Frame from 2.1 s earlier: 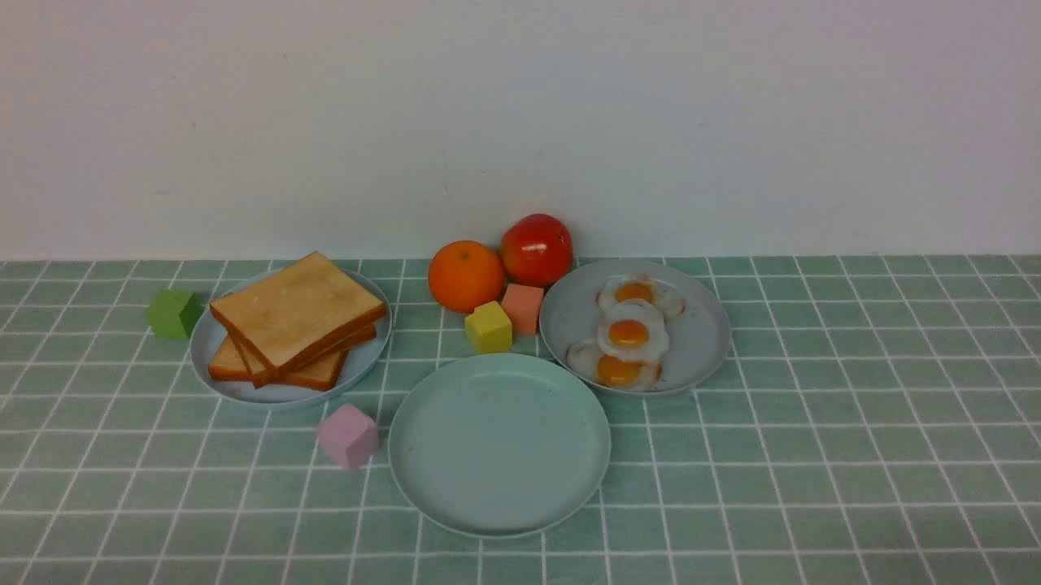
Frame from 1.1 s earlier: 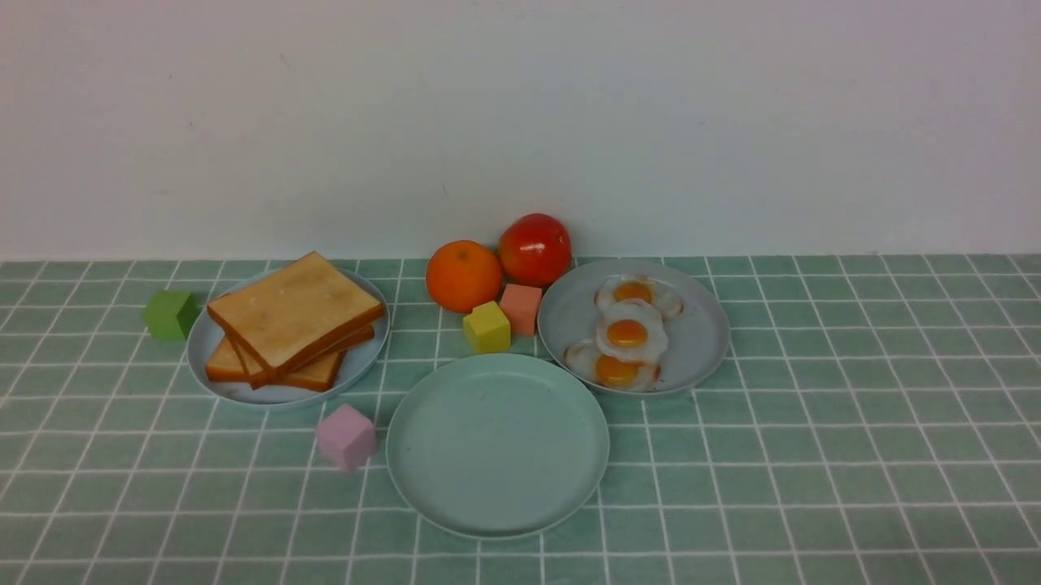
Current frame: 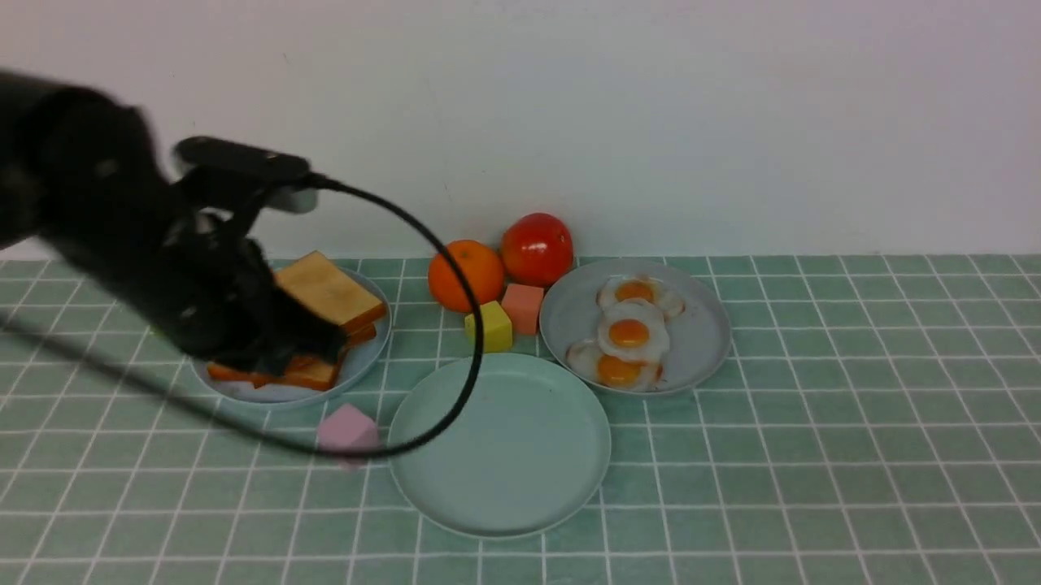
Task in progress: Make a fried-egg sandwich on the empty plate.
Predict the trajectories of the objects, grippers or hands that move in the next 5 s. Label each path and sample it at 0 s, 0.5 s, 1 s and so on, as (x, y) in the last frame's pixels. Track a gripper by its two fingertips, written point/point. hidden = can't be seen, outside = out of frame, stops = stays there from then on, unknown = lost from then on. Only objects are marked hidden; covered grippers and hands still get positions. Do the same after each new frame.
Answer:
slice of toast: (298, 309) (298, 309) (298, 309) (298, 309) (347, 329) (453, 373) (499, 422) (499, 440) (499, 449) stops
robot's left gripper: (279, 361)/(279, 361) (319, 308)/(319, 308) (293, 300)/(315, 313) (292, 323)/(321, 351) (304, 317)/(319, 334) (432, 349)/(438, 358) (506, 448)/(511, 459) (490, 437)/(505, 479) (487, 335)/(530, 367) (250, 312)/(250, 312) (170, 447)/(170, 447)
robot's right gripper: outside outside outside outside outside outside outside outside (944, 420)/(964, 412) (723, 355)/(742, 358) (670, 317)/(695, 328)

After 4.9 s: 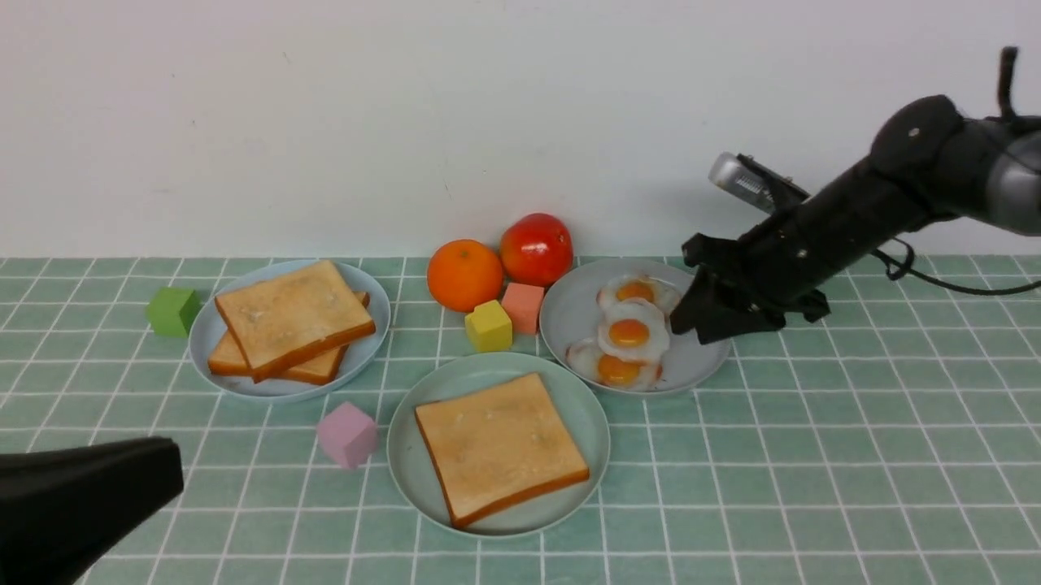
fried egg: (631, 332) (630, 332) (629, 332) (626, 331) (620, 328) (596, 280) (467, 427) (473, 429) (484, 443) (494, 452) (494, 452)
robot's left gripper: (168, 465)/(168, 465) (169, 415)/(169, 415) (169, 412)/(169, 412) (169, 412)/(169, 412) (169, 416)/(169, 416) (157, 454)/(158, 455) (131, 427)/(133, 428) (124, 445)/(127, 447) (124, 447)/(130, 450) (213, 481)/(219, 483) (273, 363)/(273, 363)
robot's right gripper: (674, 323)/(698, 333) (657, 328)/(685, 342) (642, 329)/(669, 345) (637, 327)/(663, 342) (643, 325)/(652, 330) (648, 227)/(653, 230) (476, 407)/(483, 409) (494, 407)/(500, 409) (516, 423)/(542, 429) (695, 332)/(705, 329) (908, 361)/(910, 360)

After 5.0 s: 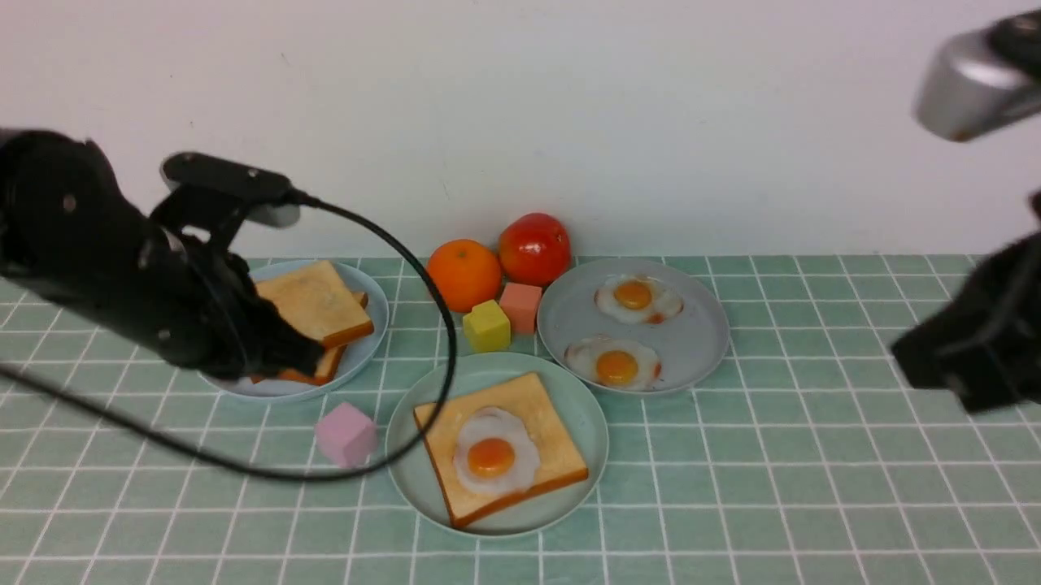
slice of toast: (294, 317) (294, 317) (294, 317) (293, 315) (293, 314) (359, 348) (425, 383) (491, 418) (499, 439) stops
robot's left gripper: (273, 363)/(273, 363) (274, 311)/(299, 332) (284, 318)/(313, 346) (284, 322)/(310, 348) (284, 327)/(314, 360) (297, 337)/(301, 341) (368, 315)/(372, 320) (489, 450)/(492, 458) (503, 467)/(506, 474) (499, 453)/(515, 498) (514, 413)/(552, 486)
robot's right gripper: (908, 361)/(910, 360) (983, 383)/(986, 380) (973, 370)/(977, 366) (955, 383)/(960, 380) (954, 390)/(961, 386) (950, 393)/(959, 387) (1031, 399)/(1039, 392) outside outside outside outside

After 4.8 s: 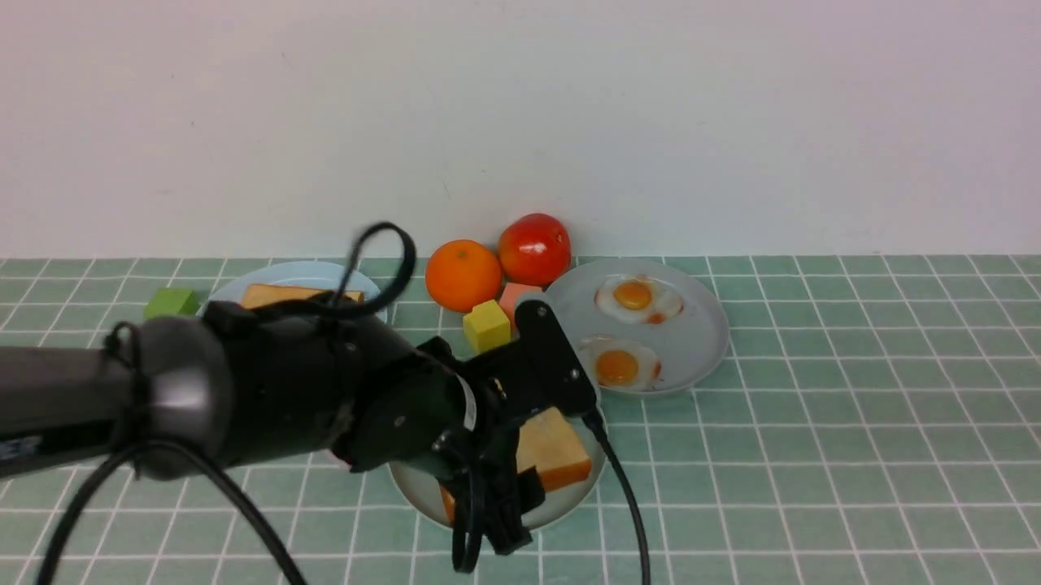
robot's left gripper: (497, 429)/(526, 498) (527, 336)/(557, 368) (272, 569)/(272, 569) outside outside outside outside outside outside outside outside

